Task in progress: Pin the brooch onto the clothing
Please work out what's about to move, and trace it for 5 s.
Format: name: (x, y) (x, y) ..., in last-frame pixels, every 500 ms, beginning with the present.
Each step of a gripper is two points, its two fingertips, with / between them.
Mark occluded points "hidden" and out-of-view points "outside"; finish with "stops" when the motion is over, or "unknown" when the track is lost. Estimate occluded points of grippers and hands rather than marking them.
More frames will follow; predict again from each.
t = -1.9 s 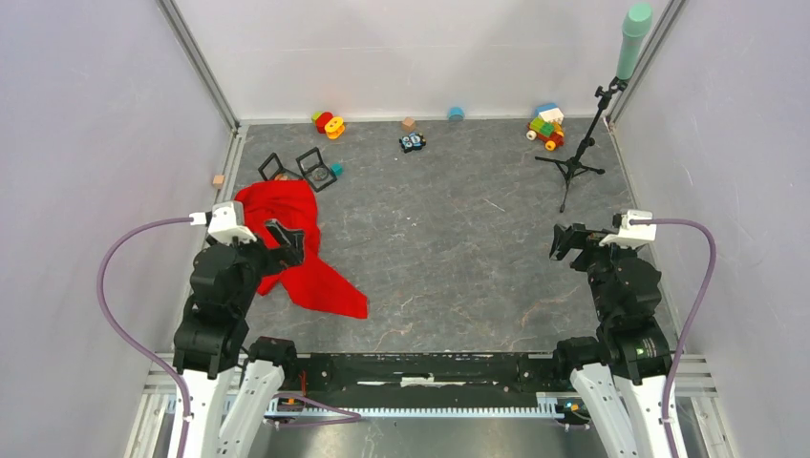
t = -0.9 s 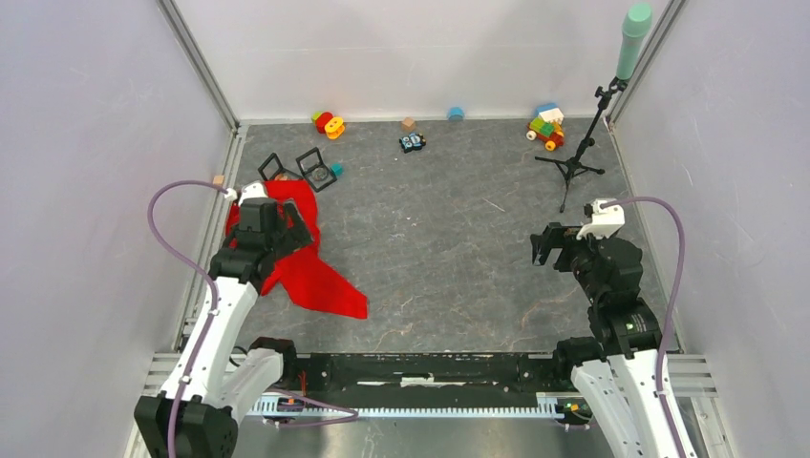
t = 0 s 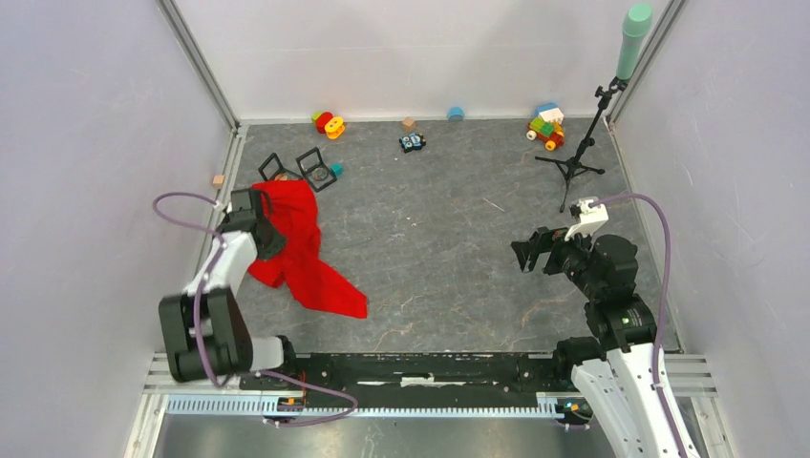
red T-shirt: (291, 247) (291, 247) (291, 247) (291, 248) (292, 252) (292, 261) (355, 269) (424, 289) (435, 297) stops
robot's left gripper: (278, 251)/(280, 249) (268, 234)/(275, 228) (279, 264)/(293, 244) (277, 274)/(289, 255) (290, 269)/(290, 269) (274, 240)/(275, 240) (339, 243)/(339, 243) (400, 234)/(422, 242) (366, 284)/(394, 285) (374, 325)/(395, 320) (384, 341)/(397, 339)
robot's right gripper: (514, 242)/(547, 235) (511, 248)/(543, 241) (511, 250)/(543, 241) (507, 257)/(538, 249) (508, 263)/(539, 255) (505, 273)/(534, 265) (497, 275)/(522, 268) (494, 278)/(519, 270) (489, 298)/(512, 294) (485, 302)/(501, 301) (481, 305)/(482, 305)

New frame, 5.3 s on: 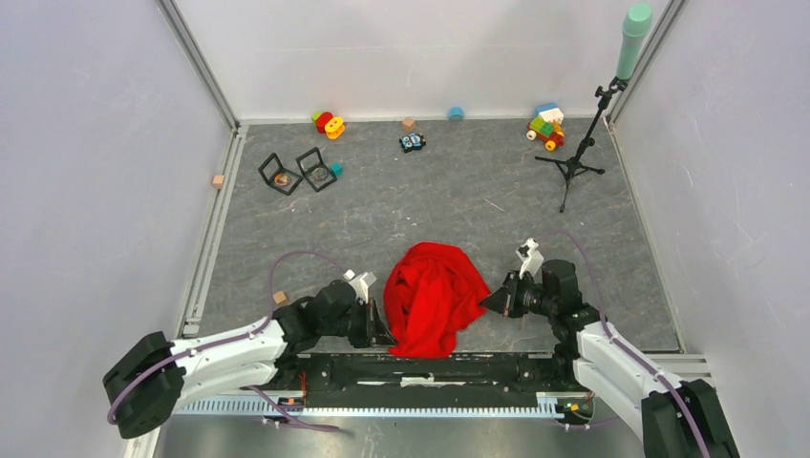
red T-shirt: (433, 297) (460, 247) (471, 201) (479, 239) (454, 181) (438, 191) (438, 234) (439, 245) stops
robot's left gripper: (396, 342)/(396, 342) (385, 238)/(385, 238) (348, 186)/(348, 186) (303, 176)/(303, 176) (334, 121)/(334, 121) (304, 145)/(304, 145) (314, 298)/(336, 302) (346, 289)/(369, 281) (349, 293)/(369, 285) stops
robot's right gripper: (481, 302)/(481, 302) (504, 185)/(504, 185) (591, 143)/(591, 143) (627, 157)/(627, 157) (560, 135)/(560, 135) (606, 159)/(606, 159) (567, 244)/(598, 255) (506, 281)/(527, 282) (501, 278)/(514, 277) (499, 271)/(512, 269) (499, 265)/(509, 263)

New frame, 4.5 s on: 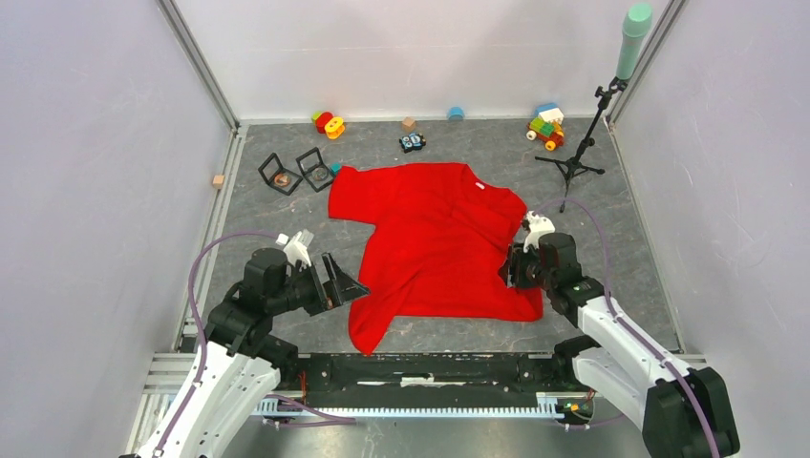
red T-shirt: (439, 245) (439, 245) (439, 245) (439, 245) (439, 251) (439, 256) (439, 257) (439, 257) (441, 264) (439, 275) (435, 283)
robot's left gripper: (347, 299)/(369, 290) (347, 299)/(368, 290) (346, 301)/(367, 292) (349, 297)/(372, 288) (361, 279)/(382, 272) (388, 287)/(411, 286) (399, 302)/(423, 310) (405, 309)/(409, 310) (404, 332)/(404, 332) (370, 361)/(390, 367) (397, 295)/(428, 304)
robot's right gripper: (499, 271)/(512, 269) (499, 265)/(509, 263) (502, 261)/(502, 261) (493, 283)/(493, 283) (500, 337)/(500, 337) (502, 351)/(502, 351) (503, 358)/(503, 358) (504, 358)/(504, 358) (507, 355)/(508, 355) (502, 320)/(524, 313) (489, 260)/(509, 259)

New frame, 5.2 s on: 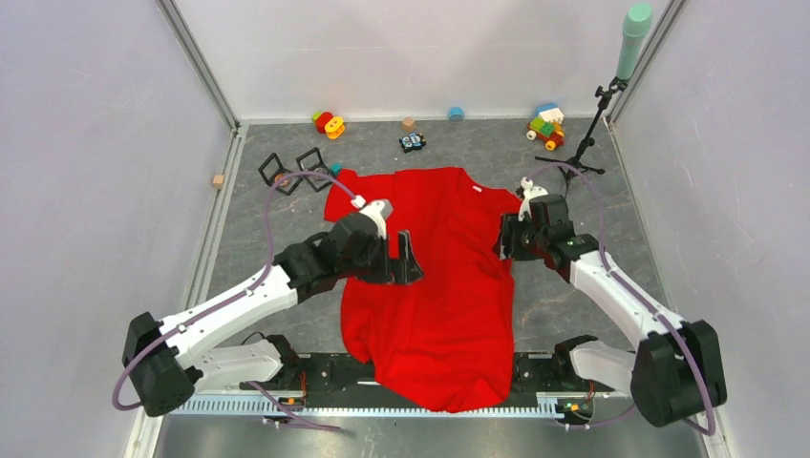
robot's left gripper: (391, 273)/(422, 274) (377, 275)/(407, 270) (375, 276)/(405, 271) (367, 286)/(393, 282) (359, 290)/(383, 284) (354, 294)/(378, 289) (353, 290)/(383, 284) (350, 248)/(383, 245) (323, 215)/(355, 203) (282, 191)/(303, 175) (279, 186)/(297, 171)
robot's right gripper: (496, 248)/(514, 247) (502, 227)/(514, 226) (500, 227)/(510, 227) (509, 225)/(509, 225) (572, 230)/(572, 230) (609, 272)/(609, 272) (601, 266)/(628, 282) (581, 221)/(619, 237) (536, 229)/(571, 227) (528, 240)/(561, 235) (527, 245)/(559, 240)

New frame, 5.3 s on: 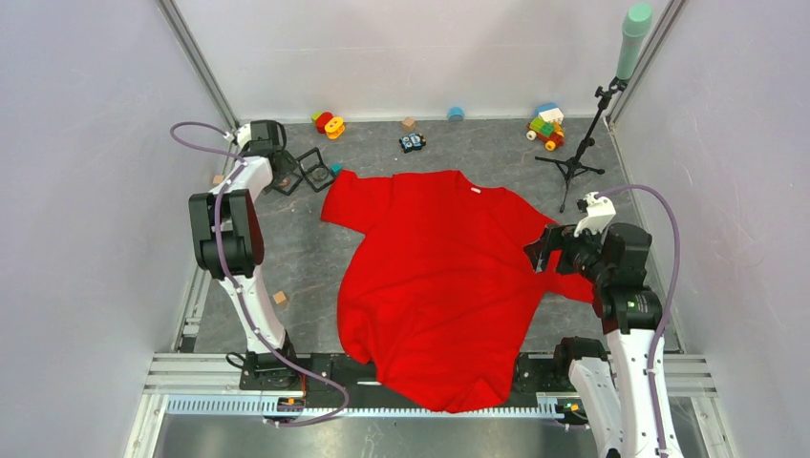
small round brooch: (282, 181) (282, 181) (283, 184) (284, 186) (285, 190) (286, 192) (286, 192) (285, 191) (284, 190) hidden (300, 202)
robot's left gripper: (271, 186)/(288, 170) (269, 184)/(286, 169) (271, 191)/(287, 177) (275, 189)/(285, 181) (274, 194)/(280, 189) (273, 197)/(281, 190) (275, 198)/(283, 190) (277, 193)/(281, 190) (277, 188)/(278, 188) (276, 187)/(276, 187) (292, 193)/(292, 193)

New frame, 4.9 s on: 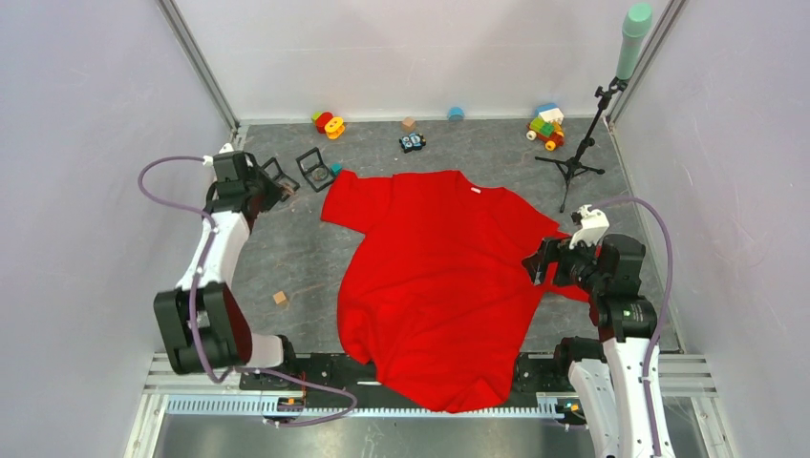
small round brooch: (287, 195) (365, 242) (411, 248) (419, 245) hidden hidden (443, 249) (435, 265) (440, 271) (446, 280) (444, 290)
robot's left gripper: (286, 189)/(286, 189) (372, 246)/(372, 246) (408, 244)/(408, 244) (416, 246)/(416, 246) (417, 248)/(417, 248) (420, 245)/(420, 245) (392, 232)/(412, 224) (402, 219)/(416, 227) (426, 258)/(429, 273) (437, 286)/(437, 296) (441, 301)/(440, 304)
robot's right gripper: (524, 259)/(553, 255) (513, 258)/(540, 252) (472, 265)/(499, 254) (419, 269)/(439, 254) (415, 261)/(431, 250) (425, 248)/(425, 248) (445, 251)/(445, 251) (436, 269)/(436, 269) (437, 275)/(437, 275) (448, 282)/(448, 282) (443, 297)/(443, 297)

